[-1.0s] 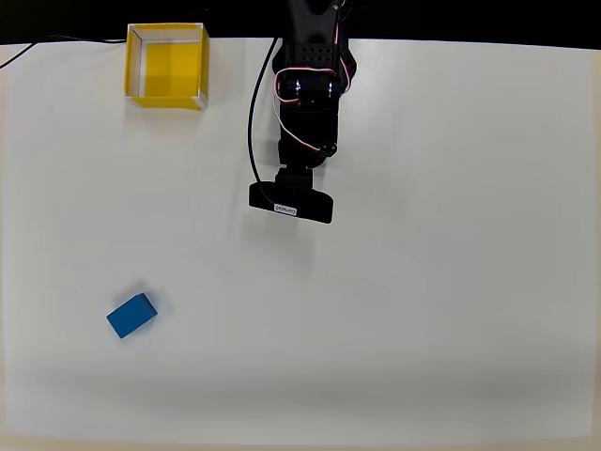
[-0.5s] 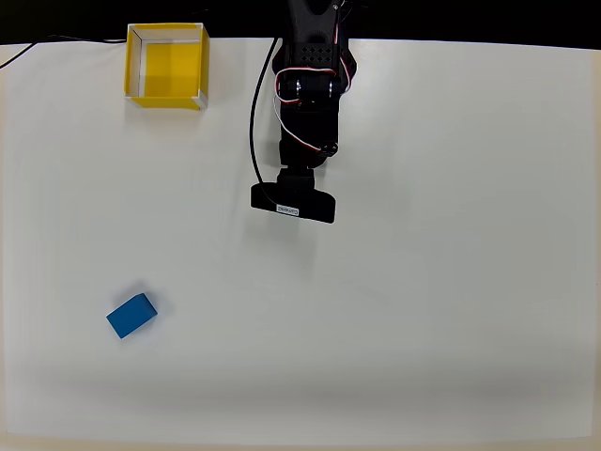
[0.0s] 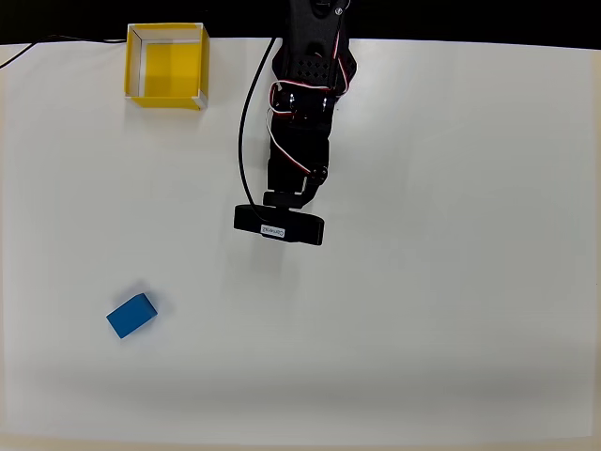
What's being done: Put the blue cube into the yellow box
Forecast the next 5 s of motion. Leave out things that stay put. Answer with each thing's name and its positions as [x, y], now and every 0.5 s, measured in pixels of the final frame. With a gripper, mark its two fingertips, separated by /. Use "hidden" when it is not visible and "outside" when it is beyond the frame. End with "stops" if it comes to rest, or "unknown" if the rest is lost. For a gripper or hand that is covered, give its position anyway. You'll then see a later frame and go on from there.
blue cube: [131, 316] [131, 316] [131, 316] [131, 316] [132, 316] [132, 319] [129, 323] [126, 321] [112, 308] [98, 296] [80, 230]
gripper: [290, 202]/[294, 202] [225, 274]/[266, 295] [161, 272]/[196, 306] [137, 291]/[171, 327] [135, 299]/[169, 334] [127, 309]/[155, 338] [127, 310]/[143, 327] [128, 309]/[144, 325] [121, 313]/[138, 329] [103, 314]/[123, 332] [70, 228]/[86, 251]

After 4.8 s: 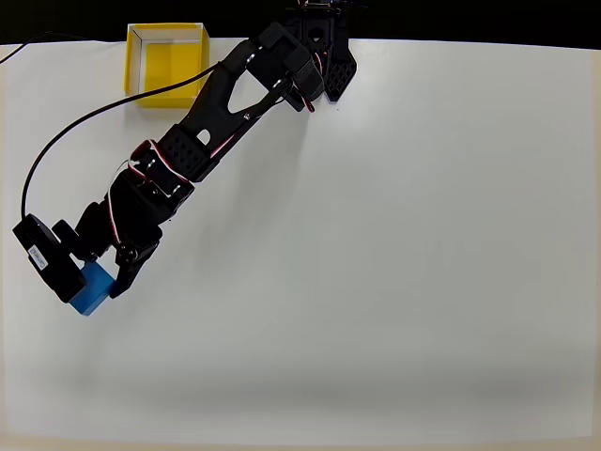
blue cube: [90, 288] [64, 142] [98, 96] [132, 62] [151, 66] [169, 73] [178, 78] stops
gripper: [87, 276]/[106, 297] [68, 136]/[76, 162] [100, 52]/[98, 78] [147, 54]/[145, 78] [166, 58]/[163, 82] [171, 56]/[167, 90] [174, 56]/[173, 67] [146, 62]/[146, 62] [212, 187]/[212, 187] [299, 192]/[299, 192] [304, 167]/[304, 167]

